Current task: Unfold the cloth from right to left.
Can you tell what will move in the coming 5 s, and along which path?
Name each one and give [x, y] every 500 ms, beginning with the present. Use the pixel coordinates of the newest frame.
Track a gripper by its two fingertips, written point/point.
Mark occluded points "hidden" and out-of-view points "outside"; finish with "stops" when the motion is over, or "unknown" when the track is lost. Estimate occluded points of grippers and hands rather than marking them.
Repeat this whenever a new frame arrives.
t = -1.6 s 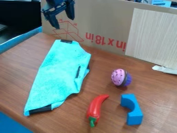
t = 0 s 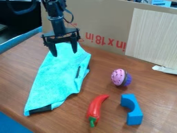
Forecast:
turquoise cloth: [59, 77] [59, 77] [59, 77] [59, 77] [59, 77] [59, 77] [59, 77] [59, 76] [59, 76] [56, 71] [50, 67]
black robot gripper: [56, 57]/[75, 53] [55, 61]/[74, 58] [56, 64]/[75, 61] [57, 67]/[77, 64] [63, 69]/[83, 65] [67, 74]/[87, 71] [70, 78]/[85, 77] [74, 72]/[79, 72] [65, 58]/[69, 57] [46, 45]/[50, 44] [25, 37]/[29, 36]

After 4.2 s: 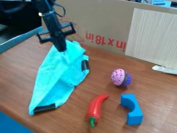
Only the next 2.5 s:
turquoise cloth: [59, 75] [55, 69] [45, 66] [35, 64] [34, 67] [30, 63]
black robot gripper: [60, 52]/[65, 50] [37, 40]/[41, 39] [17, 35]/[21, 35] [2, 35]/[6, 35] outside outside

